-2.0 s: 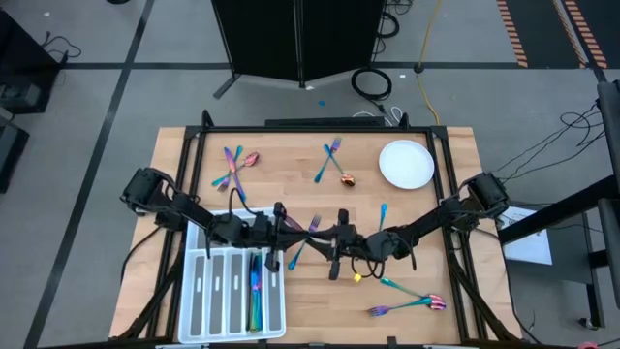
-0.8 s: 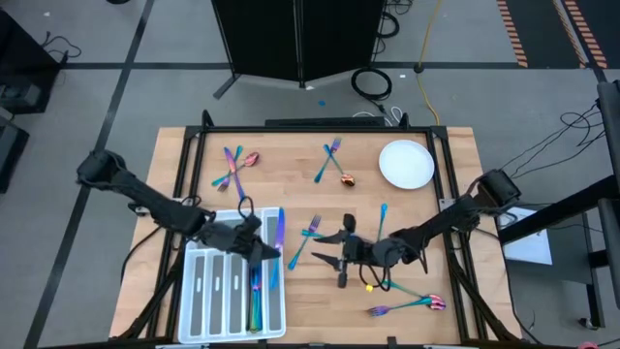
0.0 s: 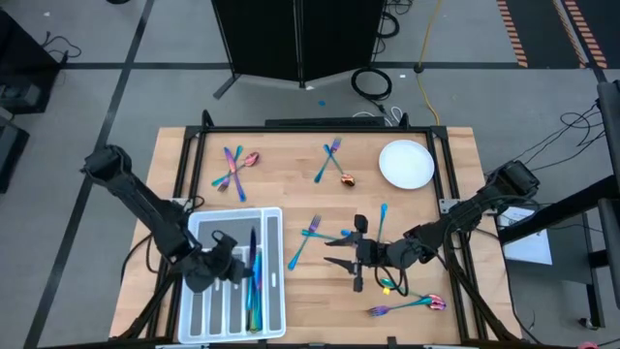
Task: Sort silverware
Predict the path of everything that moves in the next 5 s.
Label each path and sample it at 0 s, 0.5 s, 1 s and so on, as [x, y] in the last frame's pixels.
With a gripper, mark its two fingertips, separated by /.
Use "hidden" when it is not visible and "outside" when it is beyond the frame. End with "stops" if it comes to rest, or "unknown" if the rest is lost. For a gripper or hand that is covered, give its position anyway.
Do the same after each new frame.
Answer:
iridescent knife: [251, 269] [251, 290] stops
robot's left gripper: [254, 275]/[254, 275] [255, 297]/[255, 297] [254, 298]/[256, 298] [252, 296]/[256, 297] [266, 264]/[267, 269] [270, 219]/[273, 223] [241, 183]/[246, 184] [235, 178]/[240, 179] [234, 180]/[240, 180] [234, 180]/[239, 180] [239, 177]/[242, 177]
robot's right gripper: [324, 257]/[325, 245] [324, 256]/[325, 244] [324, 256]/[325, 244] [324, 256]/[325, 244] [324, 252]/[325, 240] [324, 252]/[326, 240] [323, 239]/[325, 228] stops

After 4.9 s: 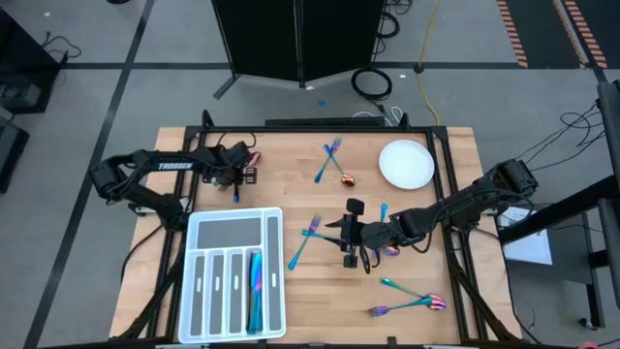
iridescent knife: [235, 175] [242, 177] [250, 179] [256, 196] [261, 235] [261, 263] [254, 277] [251, 282] [253, 286] [255, 289] [256, 292]
robot's left gripper: [237, 179]/[240, 179] [244, 170]/[247, 170] [254, 166]/[256, 166] [255, 204]/[257, 204] [261, 243]/[263, 244] [264, 278]/[265, 278] [251, 294]/[252, 294] [251, 290]/[252, 291] [252, 294]/[254, 295] [254, 296]/[258, 297] [252, 291]/[258, 294]
robot's right gripper: [323, 236]/[325, 226] [323, 236]/[325, 226] [323, 236]/[325, 225] [323, 236]/[325, 225] [323, 236]/[325, 225] [322, 236]/[324, 225] [323, 240]/[325, 230] [328, 258]/[329, 249] [329, 265]/[330, 254] stops

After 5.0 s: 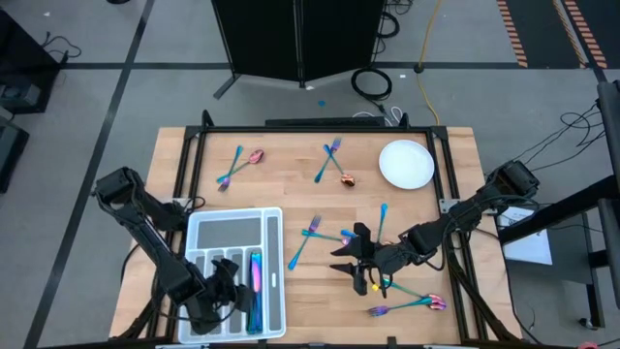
robot's left gripper: [252, 291]/[258, 294] [277, 242]/[282, 250] [257, 192]/[260, 199] [253, 184]/[256, 191] [277, 178]/[281, 184] [291, 159]/[295, 162] [244, 153]/[251, 157] [241, 164]/[245, 170] [242, 163]/[246, 170] [241, 168]/[244, 172] [247, 166]/[248, 167]
robot's right gripper: [330, 265]/[330, 255] [325, 241]/[327, 231] [317, 191]/[320, 183] [331, 172]/[336, 165] [363, 214]/[367, 206] [374, 225]/[377, 218] [358, 217]/[363, 213] [354, 220]/[358, 217] stops

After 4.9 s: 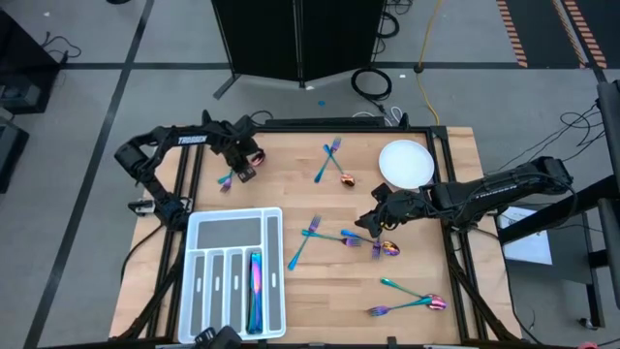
iridescent spoon: [242, 168] [249, 167] [255, 167] [249, 190] [239, 219] [238, 244] [237, 268] [236, 293] stops
robot's left gripper: [243, 168]/[244, 169] [267, 148]/[268, 149] [261, 165]/[262, 165] [245, 191]/[247, 191] [242, 219]/[244, 219] [235, 259]/[236, 259] [236, 288]/[238, 288] [237, 294]/[240, 294] [236, 290]/[243, 293] [251, 267]/[256, 273] [293, 230]/[296, 238]
robot's right gripper: [354, 223]/[359, 219] [355, 224]/[359, 220] [352, 224]/[356, 219] [351, 224]/[354, 218] [351, 225]/[353, 218] [347, 230]/[349, 223] [344, 235]/[346, 228] [340, 239]/[342, 232] [340, 239]/[342, 232] [342, 242]/[343, 235] [349, 247]/[351, 240]

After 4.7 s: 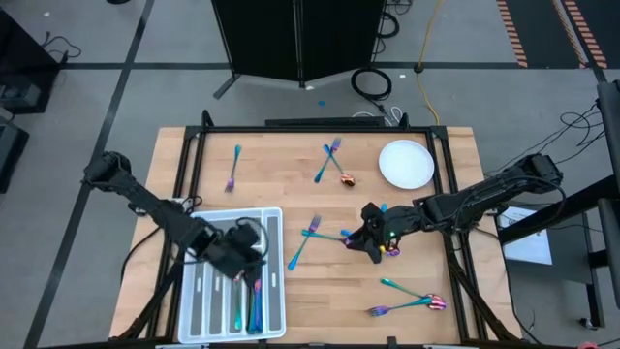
iridescent spoon: [415, 294] [415, 294] [415, 294] [415, 294] [415, 294] [415, 294] [415, 294] [415, 283] [416, 273] [416, 265] [411, 261]
robot's left gripper: [263, 255]/[267, 262] [303, 197]/[307, 204] [333, 157]/[336, 165] [352, 193]/[349, 202] [358, 204]/[356, 213] [360, 206]/[359, 215] [360, 210]/[359, 219] [360, 210]/[359, 219] [359, 205]/[360, 214] [361, 202]/[364, 207] [371, 204]/[375, 209]
robot's right gripper: [346, 246]/[347, 240] [355, 244]/[357, 237] [368, 232]/[369, 225] [381, 262]/[384, 257] [407, 283]/[410, 276] [414, 296]/[416, 288] [412, 299]/[414, 291] [415, 294]/[415, 294] [417, 273]/[417, 273] [412, 261]/[412, 261] [406, 257]/[406, 257]

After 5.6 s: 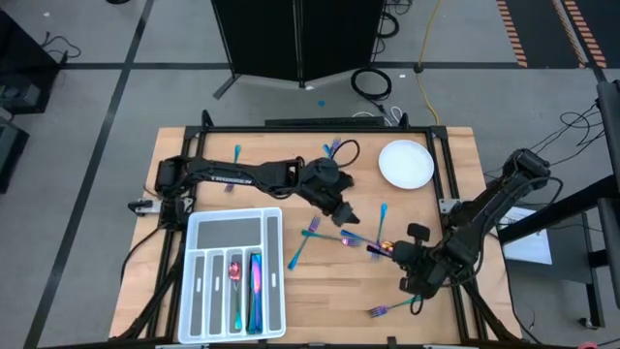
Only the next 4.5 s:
iridescent spoon: [401, 262] [384, 272] [361, 267] [352, 263] [348, 261] [346, 259] [345, 257] [346, 255] [310, 253] [274, 251]
robot's left gripper: [356, 217]/[359, 221] [330, 235]/[327, 244] [344, 241]/[338, 251] [345, 241]/[338, 248] [344, 238]/[338, 245] [343, 234]/[337, 241] [341, 236]/[339, 238] [339, 236]/[339, 237] [329, 237]/[329, 238] [271, 232]/[272, 233]
robot's right gripper: [394, 258]/[394, 258] [382, 275]/[382, 275] [358, 269]/[358, 269] [345, 260]/[345, 260] [340, 254]/[340, 254] [340, 253]/[340, 253] [338, 249]/[338, 249] [336, 247]/[337, 246] [345, 237]/[346, 236] [353, 231]/[354, 229]

